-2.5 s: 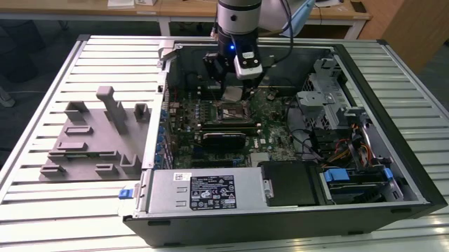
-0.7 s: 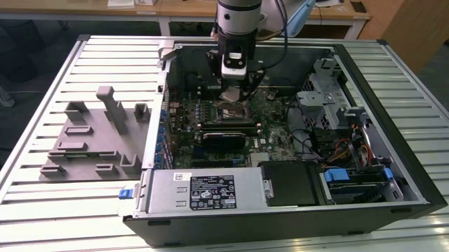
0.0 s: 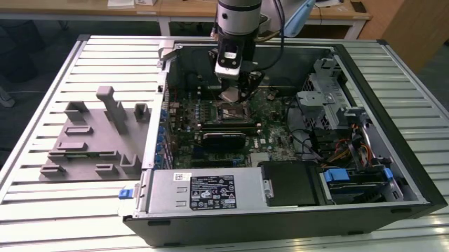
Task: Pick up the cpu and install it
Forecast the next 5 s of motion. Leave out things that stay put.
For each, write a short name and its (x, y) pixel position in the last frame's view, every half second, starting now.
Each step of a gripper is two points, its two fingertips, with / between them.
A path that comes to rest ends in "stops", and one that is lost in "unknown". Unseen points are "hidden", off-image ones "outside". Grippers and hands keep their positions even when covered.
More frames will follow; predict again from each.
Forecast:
gripper: (240, 101)/(227, 92) (240, 101)/(227, 92) (239, 102)/(227, 92) (238, 103)/(228, 92) (237, 103)/(228, 92) (236, 104)/(229, 92) (235, 104)/(230, 92) stops

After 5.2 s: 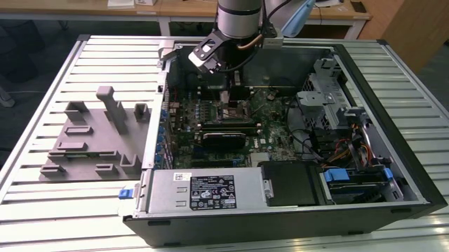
square silver CPU chip: (229, 97) (230, 98) (231, 99) (232, 100) (233, 102) (234, 103) (234, 104) stops
gripper: (233, 106)/(231, 93) (234, 107)/(232, 94) (234, 108)/(232, 96) (235, 109)/(233, 97) (236, 110)/(233, 98) (236, 112)/(233, 100) (236, 113)/(234, 101) stops

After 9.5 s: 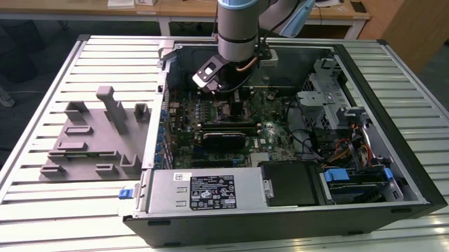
gripper: (234, 119)/(232, 105) (233, 119)/(232, 105) (234, 117)/(232, 103) (234, 115)/(232, 101) (234, 115)/(232, 101) (234, 114)/(232, 102) (234, 113)/(233, 105) stops

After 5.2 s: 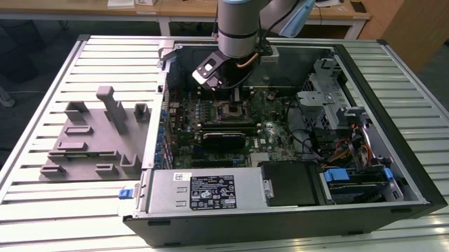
gripper: (233, 110)/(233, 110) (233, 111)/(233, 110) (233, 111)/(233, 111) (233, 110)/(233, 110) (233, 107)/(233, 107) (234, 102)/(234, 102) (235, 97)/(234, 97) (235, 92)/(235, 92) stops

